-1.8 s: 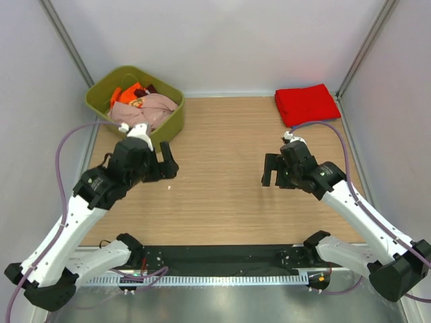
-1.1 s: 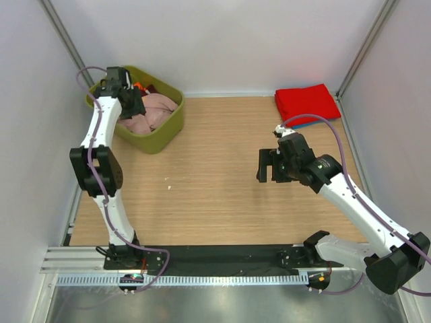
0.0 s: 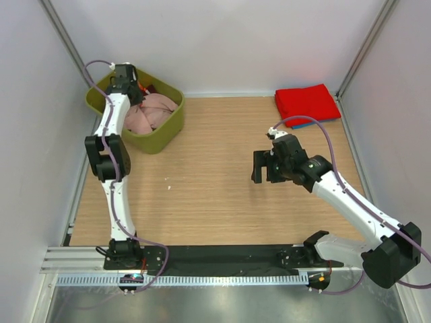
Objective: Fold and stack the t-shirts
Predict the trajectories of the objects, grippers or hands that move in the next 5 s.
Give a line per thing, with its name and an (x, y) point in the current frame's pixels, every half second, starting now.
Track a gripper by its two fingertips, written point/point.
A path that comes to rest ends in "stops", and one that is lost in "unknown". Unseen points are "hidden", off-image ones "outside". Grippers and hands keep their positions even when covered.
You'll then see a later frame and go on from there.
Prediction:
pink t-shirt: (147, 113) (147, 81) (114, 160) (164, 182) (199, 196) (211, 191) (220, 190) (233, 180) (239, 173) (241, 173) (245, 175)
robot's left gripper: (139, 101)/(139, 101) (116, 28)/(116, 28) (112, 69)/(112, 69) (209, 137)/(209, 137) (203, 116)/(203, 116) (182, 126)/(182, 126) (148, 157)/(148, 157) (144, 170)/(162, 162) (173, 172)/(185, 168) (215, 188)/(227, 186) (216, 186)/(231, 185)
robot's right gripper: (253, 177)/(274, 175) (250, 177)/(271, 176) (251, 171)/(273, 171) (246, 176)/(264, 176) (210, 233)/(226, 225) (211, 214)/(211, 214) (268, 178)/(268, 178) (267, 156)/(275, 156) (253, 188)/(270, 187) (243, 187)/(259, 189) (267, 169)/(267, 169)

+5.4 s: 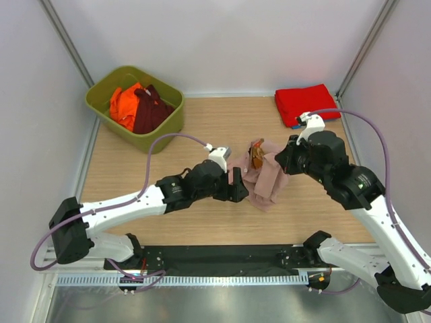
pink t-shirt: (248, 176) (248, 176) (247, 175) (248, 176) (249, 180) (226, 181) (189, 172) (155, 148) (175, 152) (214, 170) (238, 180)
robot's left gripper: (230, 188)/(248, 192) (242, 206)/(261, 219) (246, 201)/(268, 212) (253, 195)/(258, 197) (243, 191)/(243, 191) (194, 163)/(194, 163) (116, 130)/(116, 130) (60, 111)/(60, 111) (151, 118)/(151, 118) (273, 186)/(273, 186) (249, 153)/(249, 153)
robot's right gripper: (277, 156)/(277, 156) (274, 148)/(274, 148) (277, 145)/(277, 145) (277, 147)/(277, 147) (279, 149)/(279, 149) (259, 160)/(259, 160) (219, 169)/(219, 169) (186, 83)/(186, 83) (220, 75)/(220, 75) (293, 135)/(293, 135) (285, 142)/(301, 145)

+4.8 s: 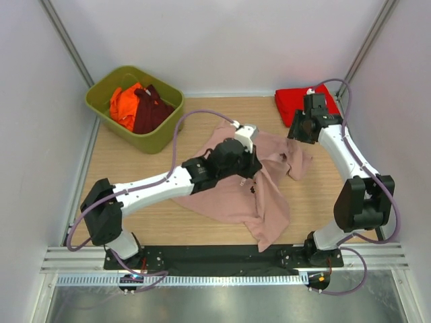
pink t-shirt: (240, 182) (233, 176) stops
robot's left gripper: (261, 165)/(261, 165) (229, 150)/(231, 151) (191, 168)/(208, 169) (162, 189)/(177, 185) (150, 190)/(164, 183) (148, 188)/(163, 182) (150, 189)/(165, 183) (151, 190)/(166, 184) (151, 191)/(163, 186) (154, 190)/(163, 186) (156, 184)/(156, 184)
robot's right gripper: (291, 137)/(301, 140) (265, 165)/(279, 168) (264, 191)/(278, 195) (267, 195)/(277, 197) (260, 200)/(260, 200) (229, 203)/(243, 200) (242, 201)/(254, 200) (240, 205)/(247, 203) (255, 201)/(255, 201) (267, 200)/(267, 200) (275, 195)/(275, 195)

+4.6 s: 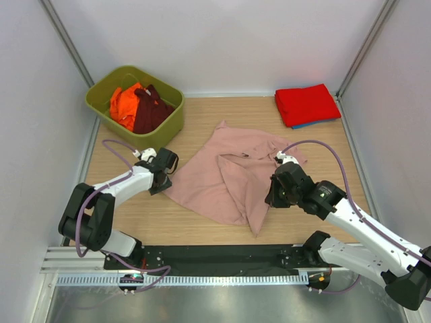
robot's left gripper: (155, 190)/(162, 187) (155, 181)/(155, 181) (148, 198)/(158, 191) (157, 191)/(164, 187) (159, 191)/(164, 189) (159, 188)/(162, 186) (159, 190)/(162, 188) (161, 186)/(161, 186) (159, 192)/(159, 192) (156, 209)/(158, 208) (152, 213)/(162, 206)
robot's right gripper: (267, 200)/(267, 200) (281, 188)/(281, 188) (287, 186)/(287, 186) (287, 187)/(287, 187) (287, 188)/(287, 188) (287, 189)/(287, 189) (286, 190)/(286, 190) stops

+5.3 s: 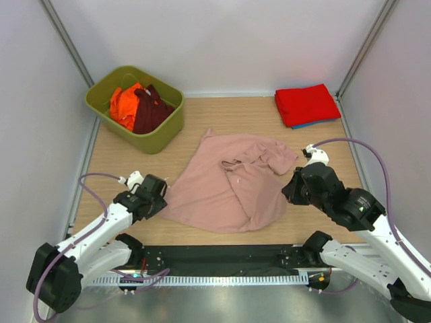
pink t-shirt: (230, 182) (230, 182) (230, 182) (230, 182) (230, 182) (230, 182) (228, 167) (219, 165) (216, 161) (228, 138) (237, 137)
robot's left gripper: (153, 209)/(161, 204) (156, 208)/(162, 204) (159, 199)/(160, 198) (158, 201)/(162, 198) (157, 205)/(160, 204) (158, 198)/(158, 198) (151, 157)/(151, 157) (113, 145)/(113, 145) (127, 130)/(127, 130) (127, 107)/(127, 107) (88, 120)/(88, 120)
robot's right gripper: (283, 190)/(283, 190) (283, 190)/(283, 190) (283, 190)/(283, 190) (283, 189)/(283, 189) (283, 188)/(283, 188) (283, 187)/(283, 187) (310, 153)/(310, 153) (326, 120)/(326, 120) (312, 106)/(312, 106) (359, 75)/(359, 75) (406, 83)/(406, 83)

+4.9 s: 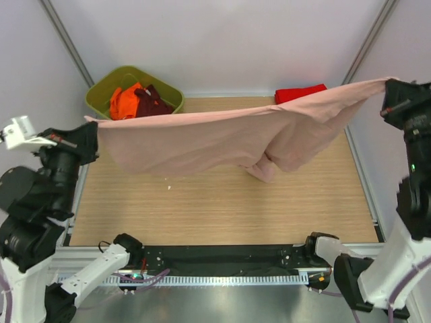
pink t-shirt: (236, 134) (249, 165) (238, 128) (228, 163) (239, 204) (240, 200) (238, 194) (238, 193) (235, 199) (233, 202) (232, 205)
robot's left gripper: (96, 119)/(96, 119) (91, 98)/(91, 98) (94, 87)/(94, 87) (21, 121)/(21, 121) (123, 100)/(123, 100) (178, 130)/(178, 130) (180, 114)/(180, 114) (180, 115)/(180, 115) (177, 121)/(177, 121) (174, 130)/(174, 130) (171, 136)/(171, 136)
robot's right gripper: (394, 80)/(394, 80) (430, 54)/(430, 54) (421, 50)/(421, 50) outside (379, 95)/(379, 95) (328, 128)/(328, 128) (322, 115)/(322, 115) (322, 119)/(322, 119) (315, 151)/(315, 151) (315, 173)/(315, 173) (313, 187)/(313, 187)

